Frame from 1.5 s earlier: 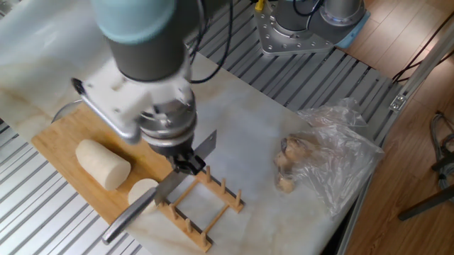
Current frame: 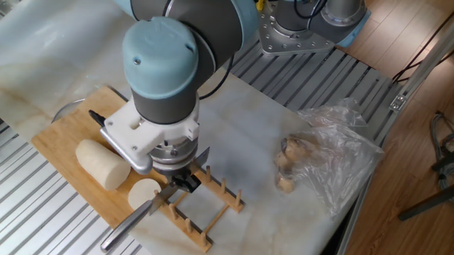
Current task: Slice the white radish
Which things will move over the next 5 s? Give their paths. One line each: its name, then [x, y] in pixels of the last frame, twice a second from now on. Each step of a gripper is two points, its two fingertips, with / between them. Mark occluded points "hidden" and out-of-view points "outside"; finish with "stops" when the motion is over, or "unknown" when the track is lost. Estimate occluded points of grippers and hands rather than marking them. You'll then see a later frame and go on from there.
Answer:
steel cleaver: [157, 199] [157, 196] [157, 193] [147, 179] [126, 170] [103, 160] [91, 154] [80, 154] [75, 161] [73, 168] [74, 171]
gripper: [175, 181]/[174, 180] [175, 181]/[175, 181] [176, 175]/[176, 175] [169, 161]/[168, 160] [143, 149]/[142, 149] [113, 139]/[112, 139] [100, 133]/[99, 133] [89, 134]/[88, 133] [83, 142]/[83, 142] [81, 149]/[81, 149] [82, 153]/[81, 152]

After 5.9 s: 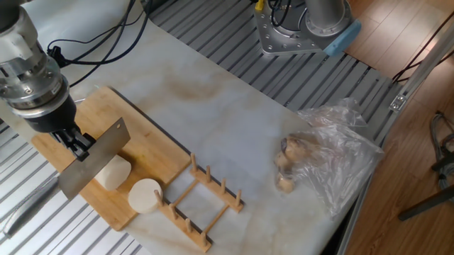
steel cleaver: [75, 174] [77, 174] [78, 174] [80, 173] [82, 171] [83, 170] [86, 169] [99, 175] [121, 188] [133, 191] [148, 194]
gripper: [83, 156]/[83, 155] [85, 156]/[84, 155] [86, 156]/[85, 156] [87, 157]/[86, 157] [87, 157]/[86, 157] [84, 154]/[83, 154] [87, 152]/[87, 152] [105, 156]/[105, 155] [129, 168]/[129, 168] [152, 174]/[151, 174] [166, 177]/[166, 177]

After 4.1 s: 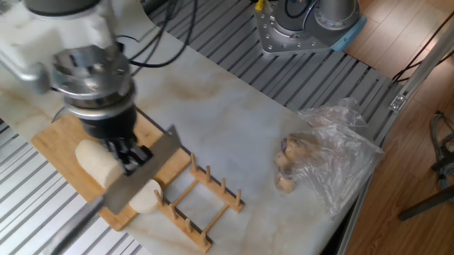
steel cleaver: [121, 188] [136, 192] [151, 195] [157, 196] [160, 195] [163, 193] [165, 193] [165, 193] [165, 193] [166, 191] [168, 189]
gripper: [130, 168]/[129, 168] [152, 175]/[152, 174] [167, 177]/[166, 177] [173, 178]/[172, 178] [176, 178]/[175, 177] [178, 178]/[178, 177] [180, 177]/[179, 177] [179, 178]/[179, 177] [180, 177]/[180, 176] [182, 175]/[181, 174] [187, 173]/[182, 169]

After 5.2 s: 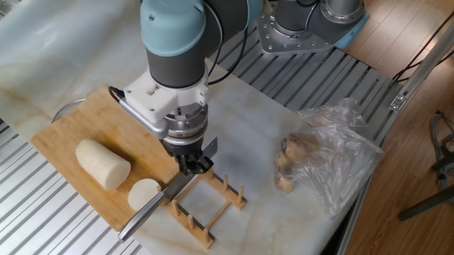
steel cleaver: [169, 188] [170, 190] [170, 191] [169, 189] [168, 189] [168, 188] [170, 186] [162, 183] [136, 175] [91, 170] [68, 168]
gripper: [190, 173]/[183, 167] [192, 175]/[183, 168] [186, 179]/[178, 172] [189, 176]/[181, 169] [189, 174]/[183, 169] [188, 173]/[187, 172] [192, 172]/[192, 172] [184, 167]/[183, 166] [158, 159]/[157, 158] [116, 154]/[115, 154] [89, 151]/[88, 150]

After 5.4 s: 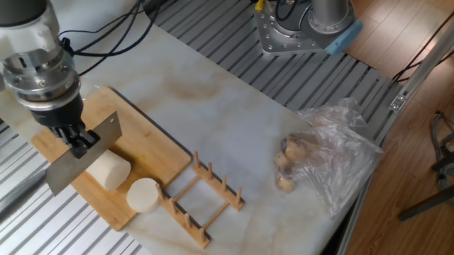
steel cleaver: [61, 170] [66, 174] [69, 174] [72, 173] [74, 172] [76, 170] [78, 169] stops
gripper: [81, 152]/[80, 152] [83, 157]/[83, 157] [88, 158]/[88, 158] [90, 157]/[89, 157] [91, 158]/[90, 157] [91, 156]/[90, 156] [92, 154]/[92, 153] [94, 155]/[93, 155] stops

